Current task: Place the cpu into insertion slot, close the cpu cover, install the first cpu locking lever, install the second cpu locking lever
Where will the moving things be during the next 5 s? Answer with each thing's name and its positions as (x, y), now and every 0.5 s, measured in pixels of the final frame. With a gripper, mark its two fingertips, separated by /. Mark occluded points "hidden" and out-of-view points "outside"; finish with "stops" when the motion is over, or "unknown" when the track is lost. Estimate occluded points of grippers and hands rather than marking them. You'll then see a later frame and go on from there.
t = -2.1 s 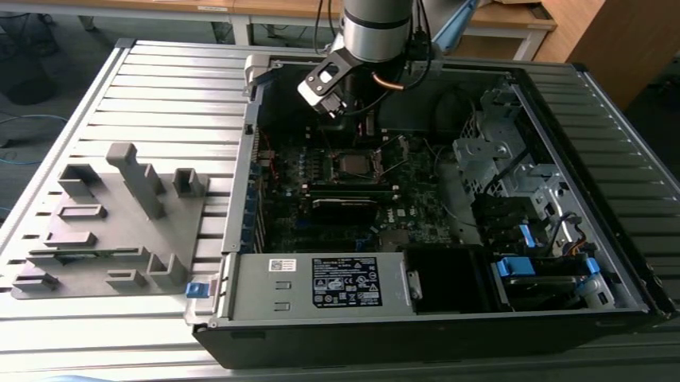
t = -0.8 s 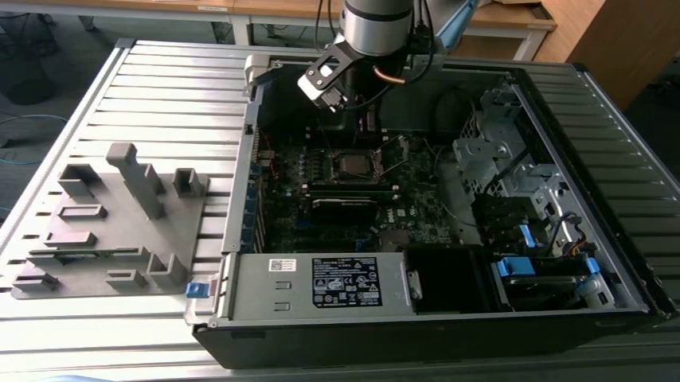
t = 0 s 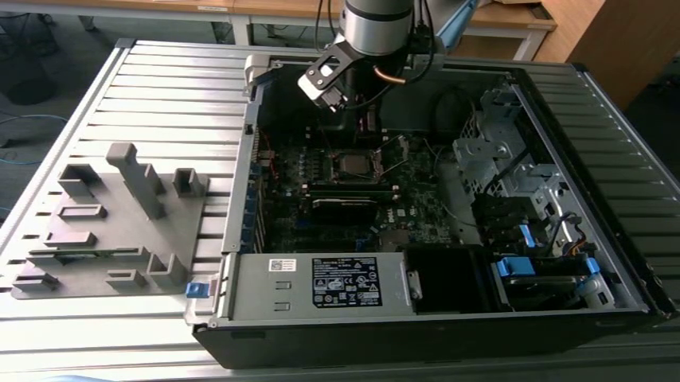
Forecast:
gripper: (363, 141)/(363, 141) (363, 140)/(363, 140) (363, 140)/(363, 140) (366, 140)/(365, 140) (370, 140)/(370, 140) (374, 140)/(374, 140) stops

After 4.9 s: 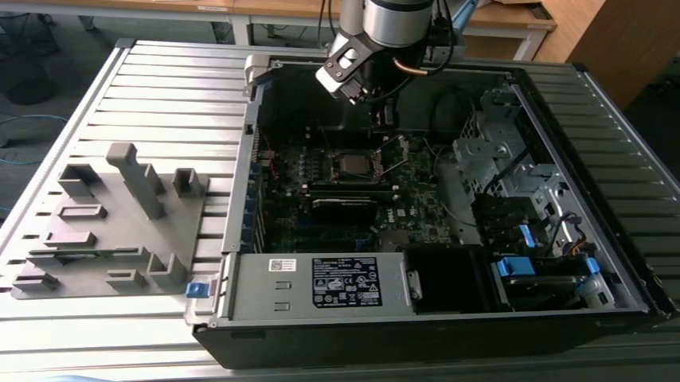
gripper: (376, 136)/(376, 136) (376, 136)/(376, 136) (377, 136)/(377, 136) (378, 136)/(378, 136) (379, 136)/(379, 136) (379, 136)/(379, 136) (379, 136)/(379, 136) (380, 136)/(380, 136) (383, 136)/(383, 136) (388, 136)/(388, 136) (394, 136)/(394, 136)

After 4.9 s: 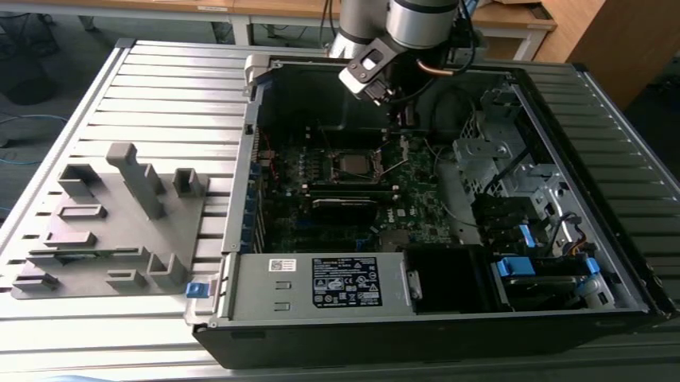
gripper: (393, 136)/(393, 136) (400, 136)/(400, 136) (407, 136)/(407, 136) (414, 136)/(414, 136) stops

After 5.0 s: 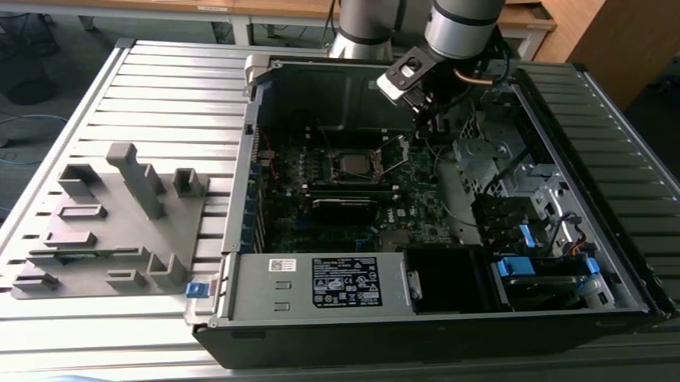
metal CPU socket cover: (392, 154) (392, 154) (392, 154) (391, 153) (391, 153) (385, 151) (375, 153) (359, 161) stops
gripper: (415, 140)/(415, 140) (416, 141)/(416, 141) (415, 144)/(415, 144) (415, 146)/(415, 145) (411, 146)/(411, 146) (400, 146)/(400, 146) (388, 146)/(388, 146) (377, 146)/(377, 146) stops

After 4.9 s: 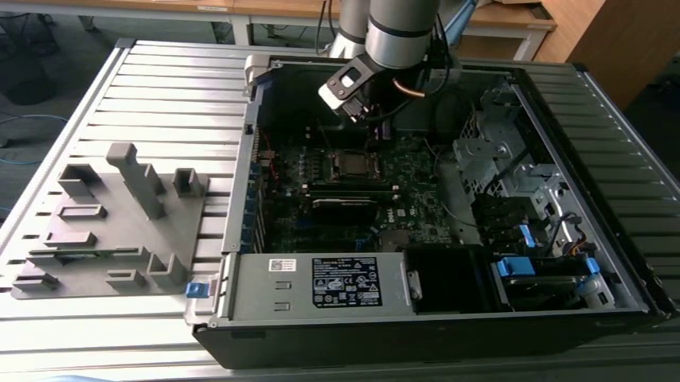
gripper: (373, 147)/(373, 147) (370, 147)/(370, 147) (363, 148)/(363, 148) (359, 151)/(359, 150) (353, 152)/(353, 152) stops

